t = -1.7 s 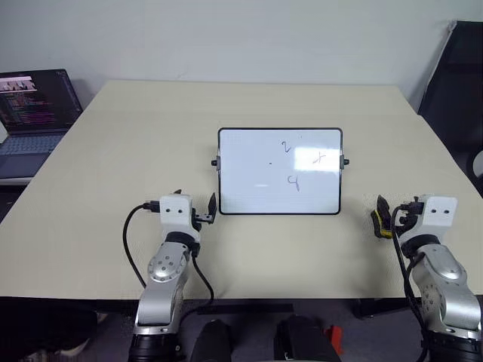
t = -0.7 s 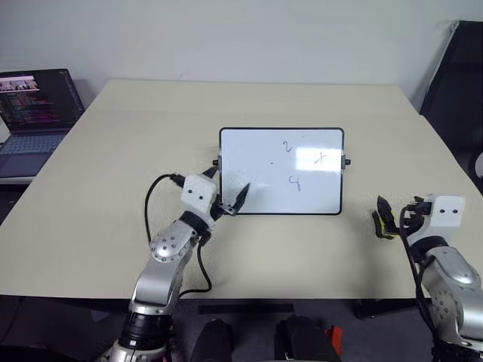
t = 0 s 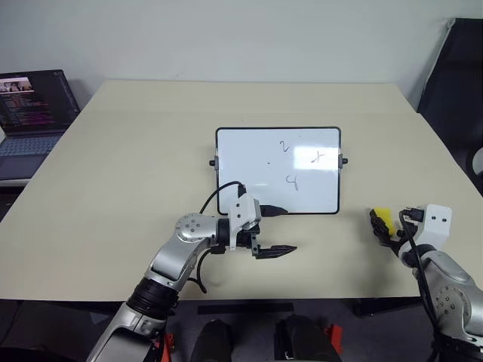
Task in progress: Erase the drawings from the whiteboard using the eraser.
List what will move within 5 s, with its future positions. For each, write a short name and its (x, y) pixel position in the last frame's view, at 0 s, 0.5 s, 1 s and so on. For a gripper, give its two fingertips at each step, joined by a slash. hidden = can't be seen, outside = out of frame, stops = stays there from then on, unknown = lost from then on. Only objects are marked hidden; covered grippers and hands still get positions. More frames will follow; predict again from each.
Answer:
yellow and black eraser: (383, 223) (385, 222) (387, 219) (359, 176) (337, 153) (323, 161) (320, 162) (314, 172) (309, 178) (306, 171) (295, 187)
left gripper: (289, 212)/(298, 247) (286, 209)/(296, 244) (283, 204)/(293, 238) (274, 182)/(287, 214) (268, 170)/(283, 200) (264, 171)/(280, 200) (263, 172)/(278, 201) (263, 174)/(278, 203) (260, 178)/(277, 206) (254, 185)/(274, 212) (253, 184)/(274, 210)
right gripper: (371, 215)/(405, 211) (373, 213)/(400, 210) (375, 209)/(395, 208) (347, 168)/(367, 166) (326, 147)/(344, 143) (311, 157)/(329, 152) (307, 158)/(326, 153) (301, 168)/(319, 163) (296, 174)/(314, 169) (293, 168)/(310, 162) (282, 185)/(299, 178)

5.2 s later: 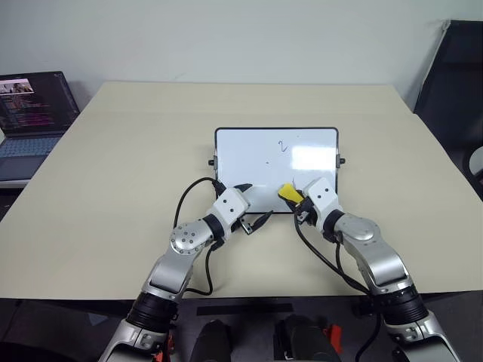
yellow and black eraser: (291, 196) (312, 178) (307, 196) (293, 182) (295, 158) (300, 135) (282, 155) (289, 152) (303, 141) (292, 163) (345, 176)
left gripper: (253, 184)/(273, 210) (253, 183)/(274, 210) (253, 182)/(273, 208) (253, 181)/(273, 207) (246, 170)/(268, 194) (238, 156)/(262, 177) (241, 159)/(265, 181) (241, 163)/(265, 185) (241, 167)/(265, 189) (243, 167)/(267, 190) (276, 175)/(294, 206)
right gripper: (278, 195)/(295, 188) (299, 176)/(316, 170) (293, 195)/(309, 188) (280, 181)/(297, 174) (281, 157)/(299, 151) (287, 133)/(305, 127) (270, 155)/(287, 147) (277, 151)/(294, 144) (291, 140)/(308, 134) (278, 162)/(296, 155) (330, 173)/(349, 169)

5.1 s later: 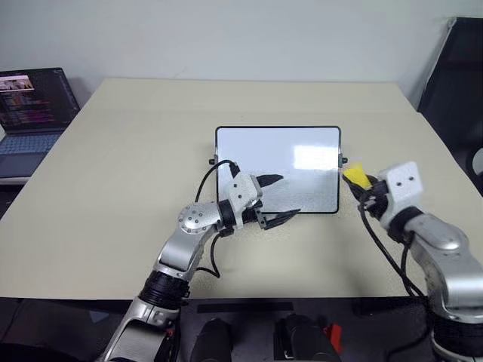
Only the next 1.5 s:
yellow and black eraser: (358, 179) (384, 212) (381, 222) (381, 223)
left gripper: (284, 176)/(301, 210) (303, 208)/(307, 247) (299, 210)/(302, 249) (295, 208)/(299, 246)
right gripper: (343, 175)/(362, 172) (368, 206)/(389, 202) (366, 215)/(389, 211) (366, 214)/(395, 211)

